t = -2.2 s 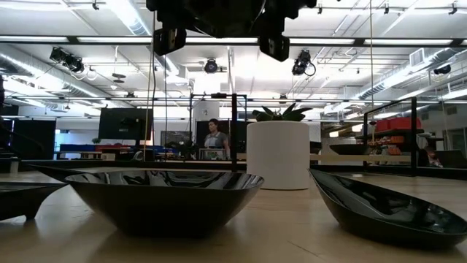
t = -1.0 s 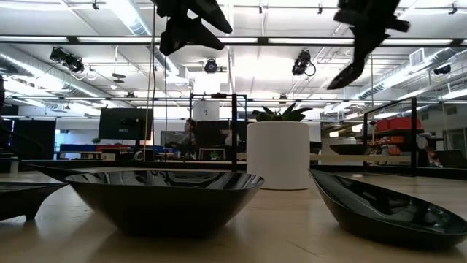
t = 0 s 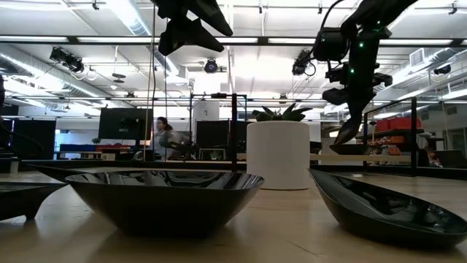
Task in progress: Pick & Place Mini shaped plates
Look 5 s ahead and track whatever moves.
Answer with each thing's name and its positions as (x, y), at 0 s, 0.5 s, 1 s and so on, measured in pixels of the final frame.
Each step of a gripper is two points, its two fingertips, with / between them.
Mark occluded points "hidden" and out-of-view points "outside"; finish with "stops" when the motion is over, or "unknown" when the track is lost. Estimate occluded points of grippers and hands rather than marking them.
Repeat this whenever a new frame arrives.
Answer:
robot's left gripper: (223, 50)/(231, 36) (223, 50)/(231, 36) (223, 50)/(231, 36) (223, 52)/(231, 38) (225, 52)/(234, 38) (225, 52)/(234, 39) (222, 56)/(230, 43) (116, 92)/(123, 82) outside outside outside
robot's right gripper: (353, 118)/(353, 118) (351, 124)/(352, 123) (349, 125)/(351, 124) (346, 133)/(350, 133) (363, 143)/(363, 143) (353, 132)/(353, 132) (301, 108)/(301, 108) (287, 39)/(287, 40) (282, 45)/(282, 45) stops

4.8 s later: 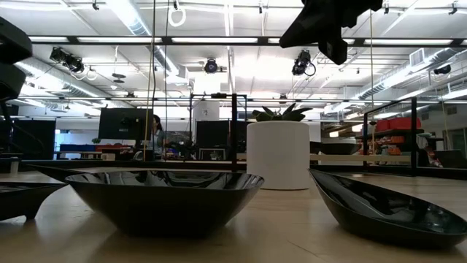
robot's left gripper: outside outside outside outside (196, 42)/(196, 42) (278, 73)/(278, 73) (271, 104)/(271, 104) (278, 103)/(278, 103) stops
robot's right gripper: (282, 44)/(282, 45) (282, 45)/(282, 45) (282, 45)/(282, 45) (291, 36)/(291, 36) (329, 55)/(329, 55) (355, 100)/(355, 100) (343, 97)/(343, 97) (304, 75)/(306, 78) (286, 94)/(291, 101) (290, 96)/(292, 102) (286, 103)/(291, 110)

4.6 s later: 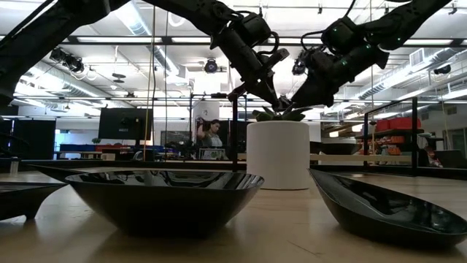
small black mini dish: (283, 104) (285, 104) (286, 104) (287, 105) (274, 110) hidden hidden hidden hidden hidden hidden
robot's left gripper: (278, 104)/(278, 104) (278, 104)/(278, 104) (281, 102)/(282, 102) (280, 100)/(287, 93) (248, 52)/(255, 43) (235, 40)/(243, 33) (235, 41)/(243, 34) (234, 42)/(242, 35) (234, 42)/(242, 36) (230, 47)/(238, 41) (229, 48)/(237, 42)
robot's right gripper: (291, 100)/(294, 107) (285, 100)/(290, 106) (289, 104)/(290, 105) (291, 105)/(291, 105) (278, 107)/(278, 107) (270, 134)/(270, 135) (268, 139)/(271, 141) (275, 140)/(278, 142) (273, 135)/(273, 135) (267, 135)/(271, 138) (264, 145)/(269, 149)

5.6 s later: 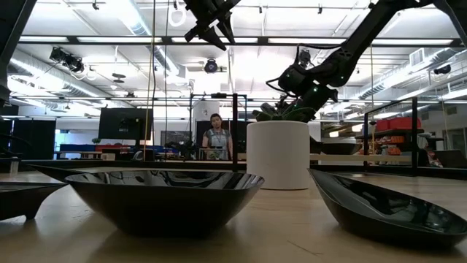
black square mini bowl: (165, 201) (165, 201) (165, 201) (165, 201) (165, 201) (165, 201) (165, 201) (165, 201) (164, 201) (159, 191) (179, 88)
robot's left gripper: (226, 50)/(234, 44) (226, 50)/(234, 44) (222, 53)/(230, 48) (181, 73)/(188, 72) (113, 104)/(122, 98) (105, 124)/(115, 103) (80, 112)/(93, 84) outside/(5, 69) (0, 108)/outside (10, 110)/(5, 78) (10, 116)/(5, 87)
robot's right gripper: (267, 148)/(270, 151) (268, 141)/(272, 144) (275, 106)/(283, 113) (294, 76)/(300, 85) (288, 40)/(291, 57) outside outside (216, 88)/(233, 115) (212, 160)/(230, 174) (220, 171)/(221, 171) (217, 90)/(217, 90)

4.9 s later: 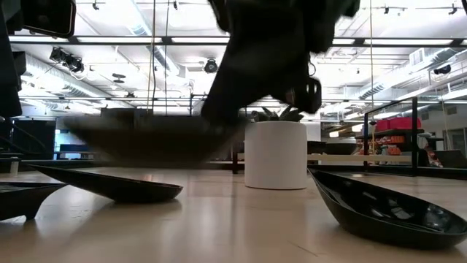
black square mini bowl: (155, 139) (287, 38) (336, 78) (336, 121) (339, 144) stops
black teardrop mini dish: (388, 213) (388, 213) (388, 213) (388, 213) (388, 213) (388, 213) (388, 213) (388, 213) (388, 213) (384, 209) (372, 208)
robot's left gripper: (10, 116)/(5, 87) (46, 117)/(47, 91) (145, 120)/(157, 103) (194, 97)/(205, 85) (198, 99)/(208, 88) (198, 100)/(208, 89) (174, 110)/(184, 99) (134, 106)/(142, 94) (96, 78)/(99, 58) (67, 64)/(67, 39) (73, 59)/(74, 32)
robot's right gripper: (214, 118)/(215, 118) (306, 8)/(306, 8) (332, 70)/(332, 70) (327, 119)/(327, 119) (329, 129)/(327, 129) (317, 123)/(318, 123) (280, 83)/(281, 85) (283, 22)/(283, 23) outside (339, 164)/(351, 175) (355, 183)/(357, 185)

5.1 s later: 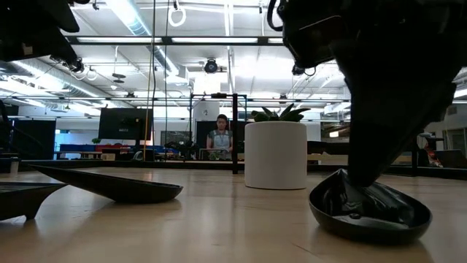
black teardrop mini dish: (369, 209) (374, 183) (378, 157) (383, 131) (327, 112) (271, 93) hidden hidden hidden hidden hidden
robot's left gripper: (73, 59)/(74, 32) (82, 59)/(84, 34) (84, 59)/(85, 34) (84, 59)/(85, 35) (130, 75)/(138, 59) (173, 93)/(182, 82) (179, 100)/(190, 90) (178, 104)/(188, 95) stops
robot's right gripper: (359, 179)/(359, 179) (397, 141)/(400, 143) (370, 201)/(395, 215) (380, 149)/(381, 150) (317, 38)/(317, 38) (275, 94)/(275, 94) (273, 134)/(273, 134) (271, 140)/(271, 141) (272, 141)/(273, 142) (271, 128)/(274, 131) (277, 139)/(277, 139)

